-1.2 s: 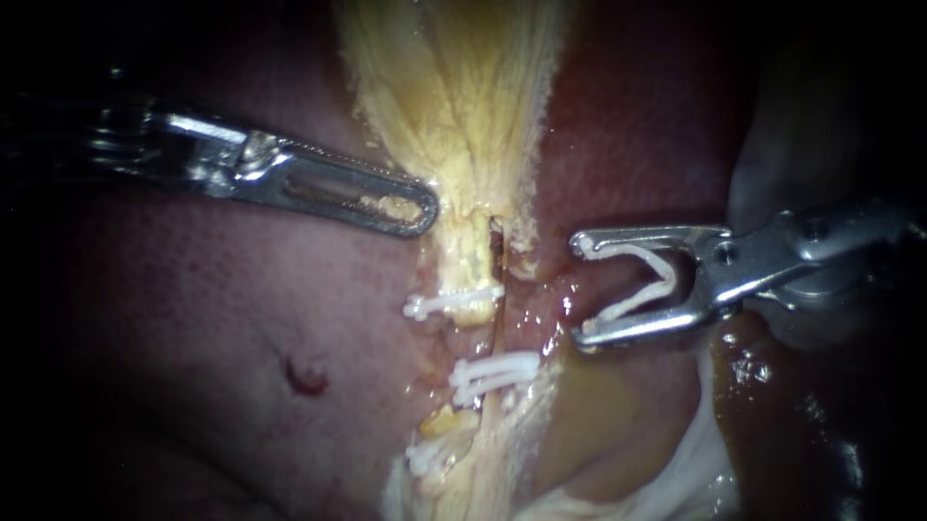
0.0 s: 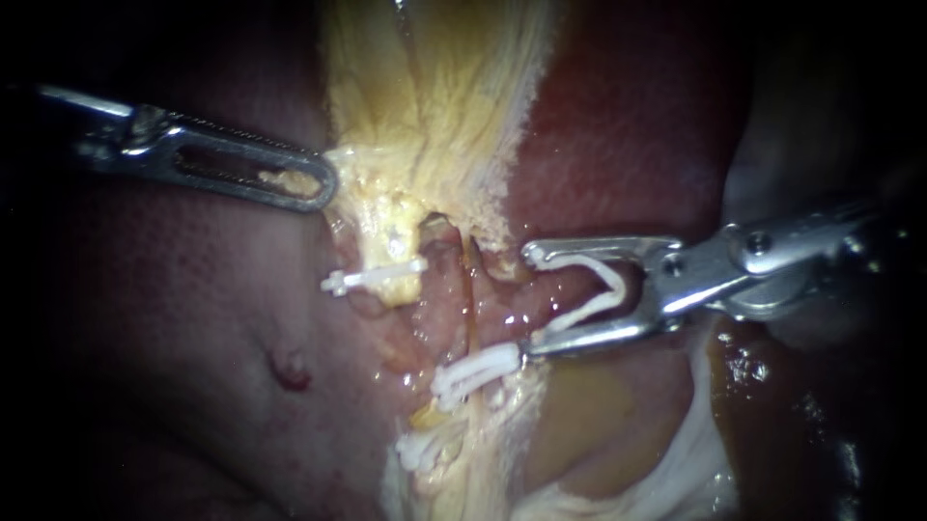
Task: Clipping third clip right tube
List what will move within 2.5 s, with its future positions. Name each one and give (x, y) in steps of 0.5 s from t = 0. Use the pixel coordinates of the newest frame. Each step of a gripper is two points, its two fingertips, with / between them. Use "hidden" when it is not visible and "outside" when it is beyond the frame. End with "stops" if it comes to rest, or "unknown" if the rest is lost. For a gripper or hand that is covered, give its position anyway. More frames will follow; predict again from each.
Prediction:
open white surgical clip: (578, 294) (545, 293) (512, 293) (479, 292) (479, 304) (488, 303)
right gripper: (524, 252)/(521, 350) (493, 252)/(492, 343) (463, 253)/(463, 337) (432, 253)/(433, 330) (423, 272)/(433, 346) (431, 274)/(444, 341)

